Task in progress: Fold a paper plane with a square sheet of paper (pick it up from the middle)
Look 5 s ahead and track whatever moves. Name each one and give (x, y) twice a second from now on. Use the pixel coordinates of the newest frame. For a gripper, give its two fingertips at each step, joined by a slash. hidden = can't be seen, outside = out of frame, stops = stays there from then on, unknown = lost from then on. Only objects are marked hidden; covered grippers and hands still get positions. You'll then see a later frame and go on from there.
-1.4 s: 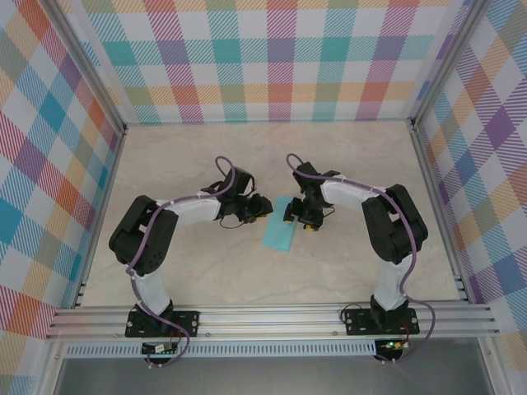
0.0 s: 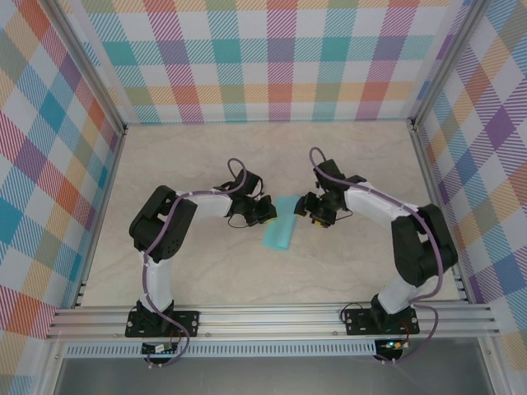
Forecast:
robot's right gripper: (298, 215)/(312, 221) (289, 219)/(290, 219) (287, 224)/(288, 224) (291, 232)/(292, 233) (290, 229)/(290, 230) (291, 239)/(291, 239) (287, 238)/(288, 238) (288, 243)/(288, 244) (286, 248)/(287, 248) (286, 249)/(287, 249) (287, 236)/(288, 236)

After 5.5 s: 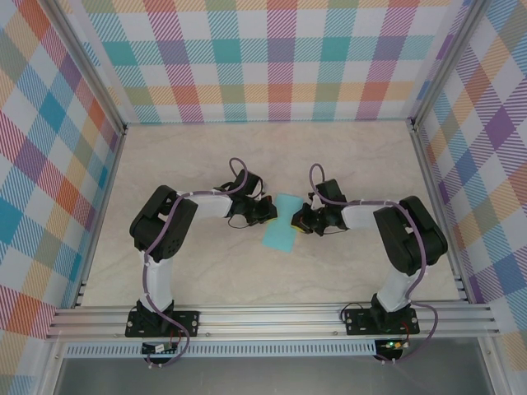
robot's right gripper: (291, 224)/(292, 225) (291, 222)/(292, 223) (293, 218)/(293, 219) (293, 208)/(294, 209) (295, 211)/(296, 212) (297, 209)/(297, 209) (298, 203)/(299, 204) stops

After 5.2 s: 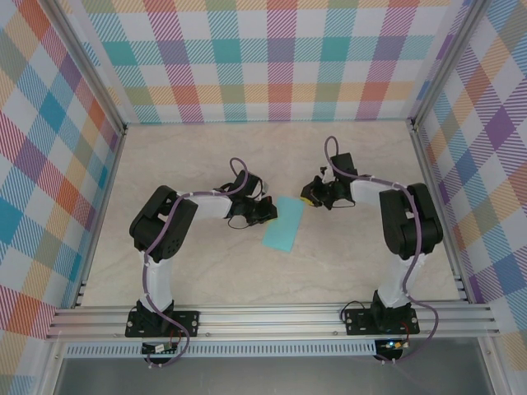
robot's left gripper: (277, 219)/(277, 219) (277, 219)/(277, 219) (277, 219)/(277, 219) (277, 219)/(277, 219) (277, 219)/(277, 219) (277, 219)/(277, 219) (277, 219)/(277, 219) (277, 219)/(277, 219) (270, 224)/(272, 223) (262, 226)/(268, 223) (263, 230)/(270, 226)
robot's right gripper: (300, 197)/(301, 198) (289, 225)/(290, 226) (290, 232)/(291, 233) (285, 245)/(286, 246) (284, 246)/(286, 247) (288, 238)/(290, 239) (302, 199)/(303, 200) (302, 203)/(303, 204) (294, 217)/(300, 221) (291, 224)/(297, 229) (291, 224)/(297, 229)

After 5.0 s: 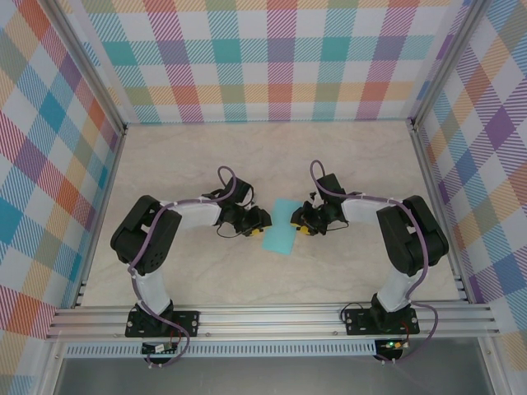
robot's left gripper: (263, 230)/(270, 226) (264, 230)/(271, 226) (265, 229)/(273, 225) (266, 229)/(275, 224) (267, 229)/(275, 225) (270, 229)/(277, 225) (276, 222)/(281, 219) (278, 220)/(282, 217) (274, 218)/(282, 213) stops
robot's right gripper: (291, 224)/(297, 229) (291, 224)/(296, 228) (291, 226)/(297, 230) (291, 226)/(297, 230) (292, 226)/(297, 230) (291, 226)/(297, 230) (292, 222)/(298, 227) (290, 222)/(302, 227) (286, 229)/(300, 234) (272, 240)/(289, 238) (260, 246)/(279, 238)

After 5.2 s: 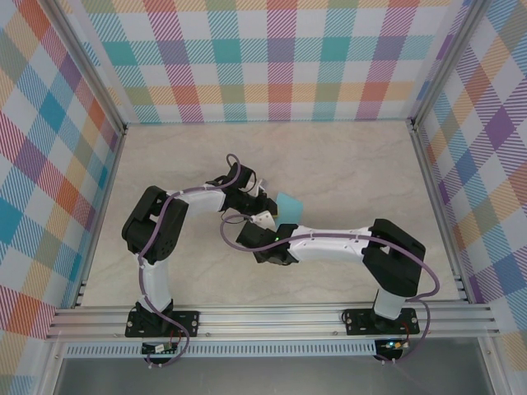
robot's left gripper: (275, 217)/(278, 215) (275, 217)/(278, 215) (276, 216)/(279, 214) (277, 216)/(279, 214) (277, 216)/(279, 214) (277, 216)/(279, 214) (277, 216)/(280, 214) (277, 216)/(279, 215) (277, 216)/(280, 214) (265, 216)/(273, 212) (256, 215)/(264, 211)
robot's right gripper: (262, 247)/(280, 239) (268, 244)/(281, 238) (268, 243)/(282, 236) (266, 243)/(282, 236) (270, 239)/(284, 234) (263, 243)/(281, 235) (264, 244)/(278, 237) (269, 239)/(275, 236) (271, 241)/(273, 240) (277, 239)/(277, 239) (286, 233)/(286, 233)

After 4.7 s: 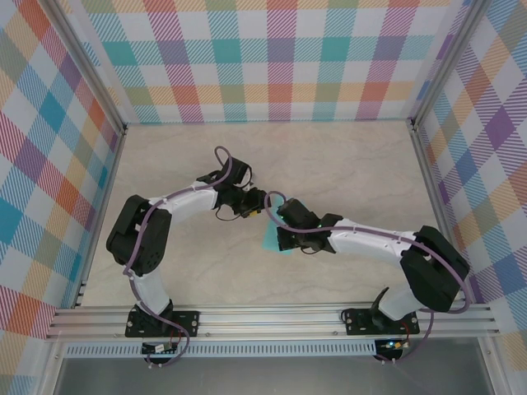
robot's left gripper: (260, 211)/(269, 207) (258, 216)/(265, 213) (268, 222)/(274, 219) (269, 225)/(273, 222) (274, 223)/(278, 220) (277, 223)/(280, 220) (278, 225)/(282, 222) stops
robot's right gripper: (282, 237)/(282, 237) (288, 234)/(288, 234) (290, 232)/(291, 232) stops

